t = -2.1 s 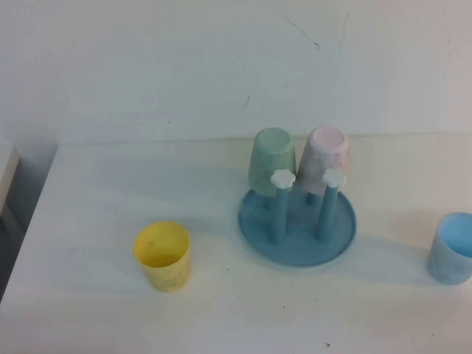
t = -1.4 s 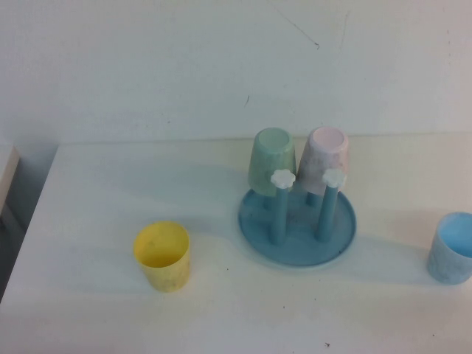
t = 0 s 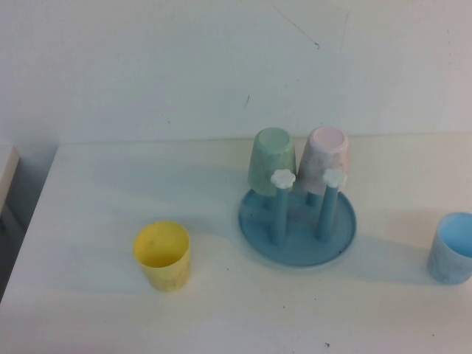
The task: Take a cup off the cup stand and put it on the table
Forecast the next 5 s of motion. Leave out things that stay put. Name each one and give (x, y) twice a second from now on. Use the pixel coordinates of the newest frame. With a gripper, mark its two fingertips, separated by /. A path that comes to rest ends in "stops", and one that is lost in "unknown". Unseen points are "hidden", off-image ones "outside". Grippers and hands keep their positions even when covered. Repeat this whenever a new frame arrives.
pink cup: (324, 161) (324, 161) (324, 161) (324, 161) (324, 161) (324, 161) (329, 144) (367, 65) (342, 215) (327, 177) (327, 170)
robot's right gripper: outside outside (405, 140)/(405, 140) (337, 153)/(356, 131) (325, 147)/(344, 124) (314, 157)/(331, 134) (314, 157)/(330, 135) (355, 53)/(382, 29) (342, 183)/(359, 190) (341, 141)/(341, 182) (343, 136)/(341, 183)

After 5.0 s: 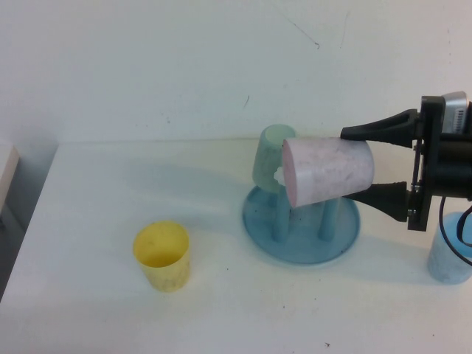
pink cup: (327, 170) (327, 171) (327, 172) (327, 174) (327, 175) (331, 170) (336, 161) (337, 155) (337, 153) (337, 151) (323, 180)
robot's left gripper: outside (22, 348)/(22, 348) (96, 345)/(96, 345) (176, 239)/(187, 257) (263, 198)/(274, 219) (310, 180)/(324, 199) (354, 181)/(357, 184) (354, 180)/(357, 182) (354, 180)/(356, 183) (351, 181)/(353, 183) (349, 204)/(350, 206)
robot's right gripper: (343, 136)/(341, 183) (343, 136)/(341, 182) (342, 137)/(341, 181) (342, 139)/(342, 179) (342, 139)/(342, 178) (342, 140)/(342, 177) (347, 128)/(346, 163) (348, 126)/(347, 159) (348, 127)/(347, 159) (342, 129)/(344, 151) (372, 129)/(376, 151)

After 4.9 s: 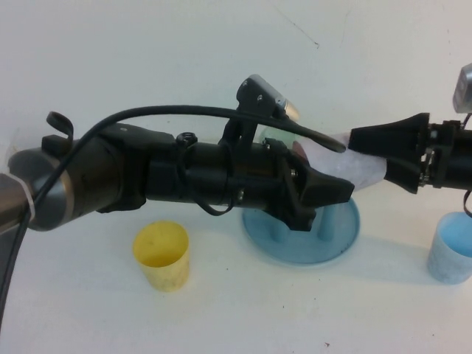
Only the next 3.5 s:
pink cup: (340, 164) (255, 247) (219, 287) (219, 293) stops
robot's left gripper: (353, 188)/(355, 190) (277, 272)/(278, 274) (222, 324)/(222, 326) (232, 303)/(240, 330) (268, 255)/(270, 257) (230, 304)/(230, 304) outside outside
robot's right gripper: (351, 138)/(355, 158) (398, 120)/(401, 143) (397, 124)/(402, 144) (395, 134)/(400, 152) (394, 140)/(400, 152) (417, 103)/(417, 103) (447, 77)/(447, 77) outside

